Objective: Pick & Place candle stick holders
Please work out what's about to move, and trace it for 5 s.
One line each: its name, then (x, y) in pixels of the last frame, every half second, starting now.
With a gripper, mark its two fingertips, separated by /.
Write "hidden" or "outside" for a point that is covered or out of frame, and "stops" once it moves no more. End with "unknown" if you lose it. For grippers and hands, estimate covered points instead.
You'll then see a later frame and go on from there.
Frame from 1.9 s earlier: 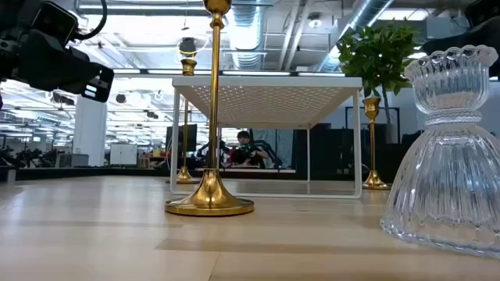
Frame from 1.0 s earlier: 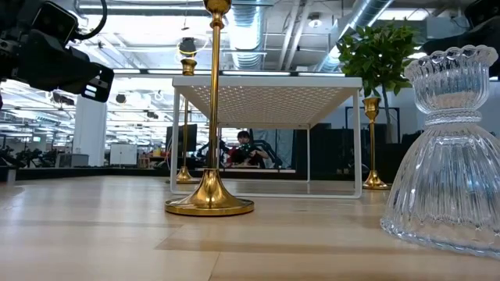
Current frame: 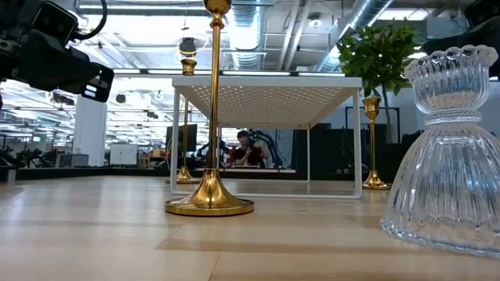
robot's left gripper: (98, 76)/(97, 76) (98, 76)/(97, 76) (103, 73)/(102, 73) (104, 71)/(102, 71) (105, 69)/(104, 69) (122, 74)/(121, 74) (129, 68)/(129, 68) (126, 56)/(125, 55) (126, 35)/(125, 35) (118, 23)/(117, 23) (148, 38)/(147, 38)
robot's right gripper: (425, 48)/(425, 48) (425, 48)/(425, 48) (425, 48)/(425, 48) (419, 49)/(419, 49) (419, 48)/(419, 48) (419, 47)/(419, 47) (419, 47)/(419, 47) (418, 50)/(418, 50) (403, 60)/(403, 60) (402, 64)/(402, 64) (389, 126)/(389, 126)

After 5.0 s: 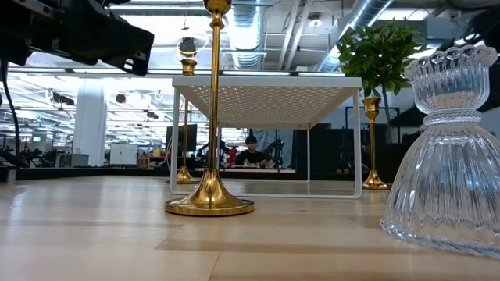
short brass candlestick holder: (374, 145) (374, 145) (374, 145) (374, 145) (374, 145) (374, 145) (367, 136) (362, 108) (366, 85) (358, 86) (349, 69)
robot's left gripper: (148, 38)/(147, 38) (148, 38)/(147, 38) (148, 38)/(147, 38) (153, 45)/(153, 44) (154, 45)/(153, 45) (154, 45)/(153, 45) (154, 45)/(153, 45) (167, 57)/(167, 57) (183, 50)/(183, 50) (189, 58)/(189, 58) (190, 44)/(190, 43)
robot's right gripper: (389, 126)/(389, 126) (389, 151)/(390, 151) (379, 147)/(383, 149) (370, 137)/(374, 140) (366, 141)/(370, 144) (366, 143)/(367, 143) (360, 134)/(360, 134) (356, 107)/(356, 107) (363, 79)/(363, 79) (353, 87)/(353, 87) (345, 63)/(345, 63)

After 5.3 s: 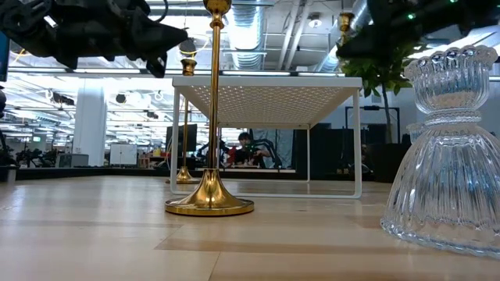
short brass candlestick holder: (344, 56) (302, 46) (271, 33) (251, 32) (241, 41) (235, 47) stops
robot's left gripper: (185, 36)/(185, 36) (183, 43)/(183, 42) (183, 46)/(183, 45) (183, 47)/(183, 47) (183, 49)/(182, 49) (182, 51)/(182, 50) (182, 51)/(182, 51) (175, 45)/(174, 44) (152, 23)/(152, 23) (154, 48)/(154, 48) (169, 84)/(169, 84)
robot's right gripper: (334, 52)/(334, 52) (295, 41)/(295, 41) (270, 25)/(270, 25) (244, 18)/(244, 18) (231, 38)/(231, 38) (232, 34)/(231, 38) (247, 28)/(242, 40) (291, 32)/(286, 40) (309, 48)/(308, 49) (319, 42)/(319, 42) (321, 55)/(321, 55)

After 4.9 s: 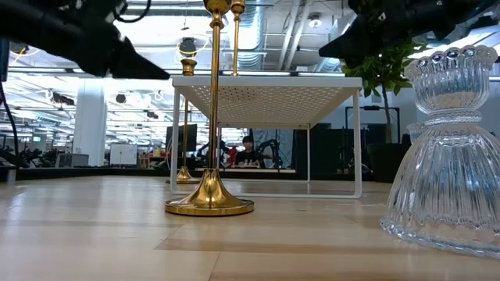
robot's left gripper: (168, 77)/(168, 77) (175, 110)/(175, 110) (173, 125)/(173, 125) (179, 116)/(179, 116) (179, 110)/(183, 109) (190, 111)/(195, 110) (189, 117)/(193, 117) (189, 118)/(193, 117) (182, 124)/(186, 124) (161, 124)/(163, 123) (135, 105)/(123, 89)
robot's right gripper: (319, 52)/(319, 52) (324, 63)/(324, 63) (327, 80)/(327, 80) (327, 79)/(327, 79) (326, 78)/(326, 78) stops

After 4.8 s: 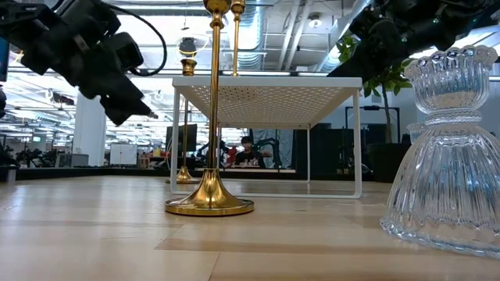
tall brass candlestick holder: (212, 108) (212, 108) (212, 108) (212, 108) (212, 108) (214, 107) (219, 107) (206, 91) (167, 53) (144, 22) (178, 17)
robot's left gripper: (145, 112)/(137, 99) (115, 63)/(92, 39) (115, 68)/(85, 45) (157, 66)/(128, 48) (204, 53)/(188, 46) (220, 50)/(207, 44) (231, 63)/(225, 54) (214, 43)/(214, 42) outside outside outside

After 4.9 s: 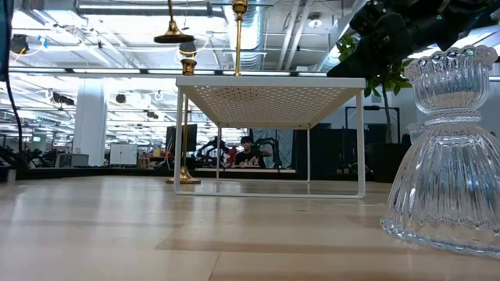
tall brass candlestick holder: (172, 16) (204, 23) (225, 38) (233, 52) (240, 52) stops
robot's left gripper: outside outside (223, 27)/(224, 27) (236, 47)/(237, 47) (244, 42)/(244, 42) (241, 48)/(242, 48) (240, 51)/(242, 49) (239, 52)/(243, 47) (228, 45)/(231, 40) (204, 38)/(206, 33) (178, 51)/(178, 46)

